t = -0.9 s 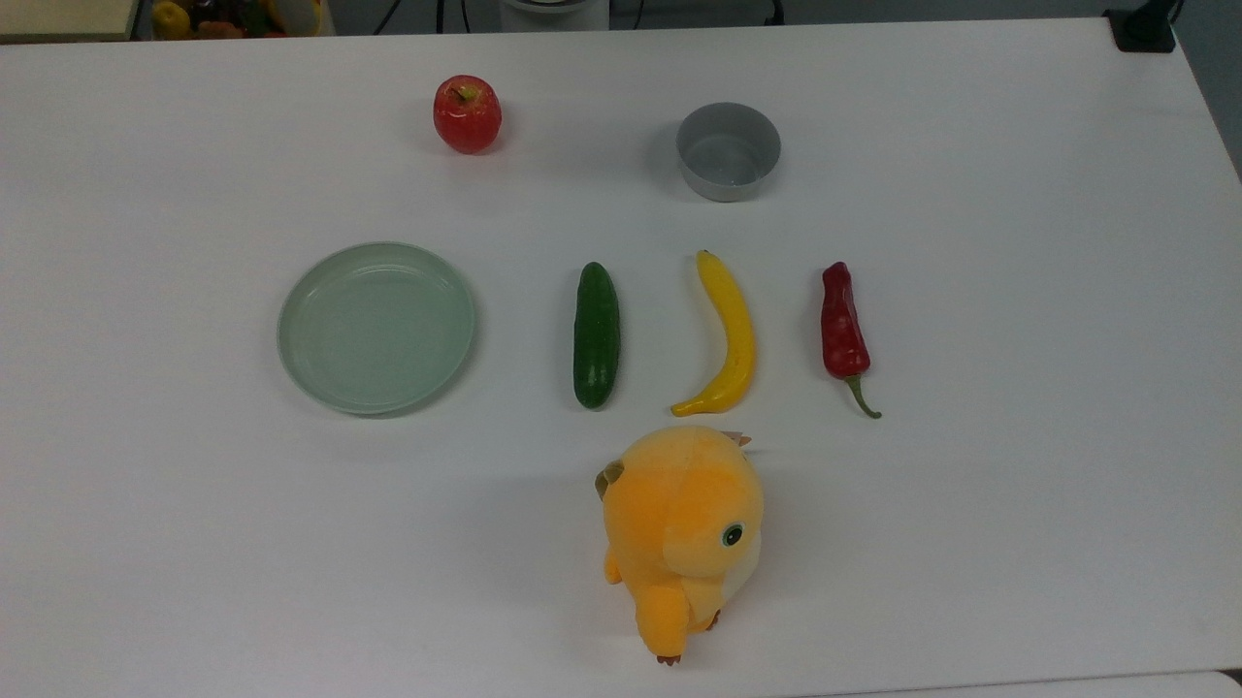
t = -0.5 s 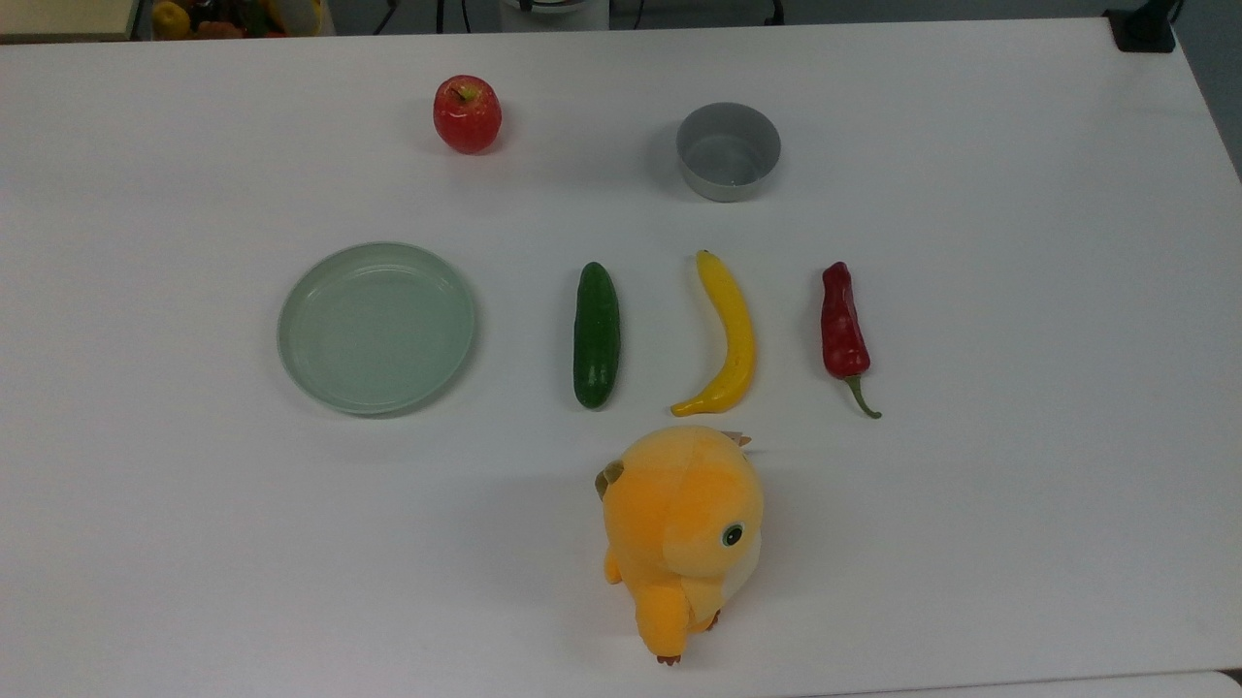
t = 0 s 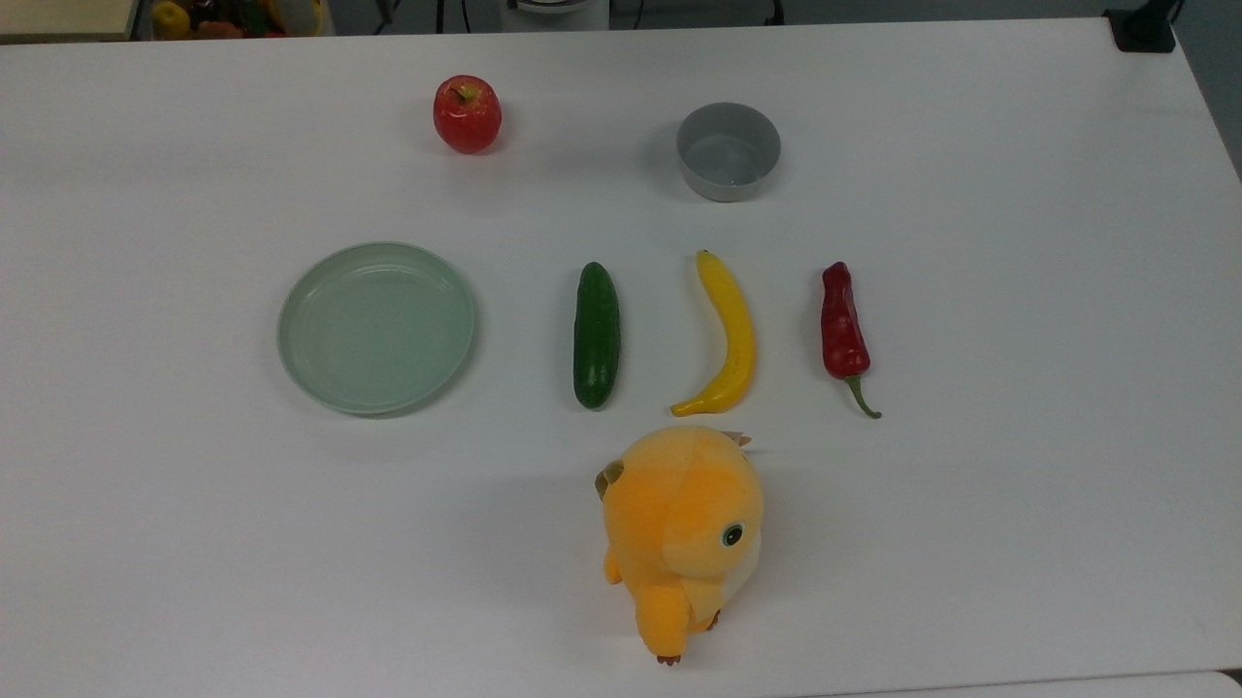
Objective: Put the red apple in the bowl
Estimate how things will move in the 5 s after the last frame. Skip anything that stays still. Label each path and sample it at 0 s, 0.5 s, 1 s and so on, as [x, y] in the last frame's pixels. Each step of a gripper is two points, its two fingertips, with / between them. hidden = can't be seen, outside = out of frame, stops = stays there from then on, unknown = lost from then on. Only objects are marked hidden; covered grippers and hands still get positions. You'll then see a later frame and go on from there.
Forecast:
red apple: [468, 114] [468, 114] [468, 114] [468, 114] [464, 117] [469, 118] [485, 93] [585, 39] [702, 34] [722, 88] [733, 128]
robot gripper: outside outside [363, 87]/[481, 54] [385, 113]/[492, 80] [410, 129]/[498, 97] [433, 128]/[496, 100] [448, 100]/[513, 74] [546, 44]/[619, 20] [663, 34]/[739, 16] [686, 88]/[758, 70] [697, 128]/[769, 110]

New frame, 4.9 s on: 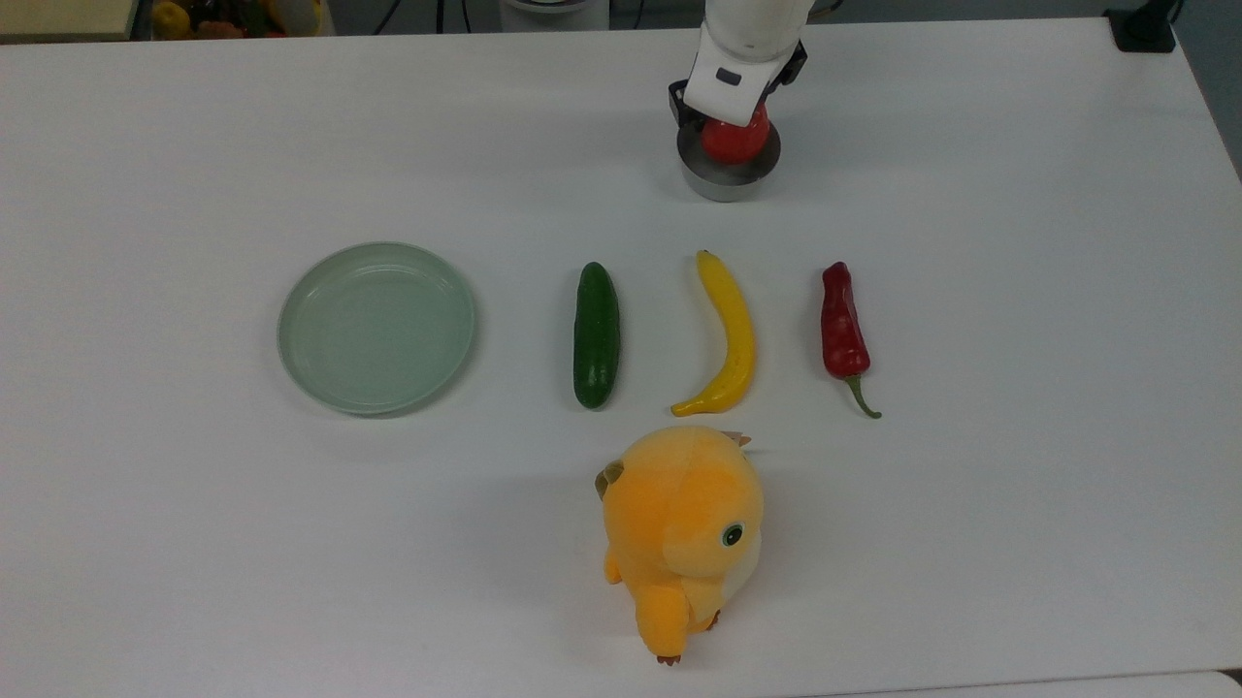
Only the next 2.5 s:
robot gripper: [699, 126]/[769, 109] [690, 136]/[771, 116] [685, 125]/[774, 104] [685, 103]/[776, 83] outside outside

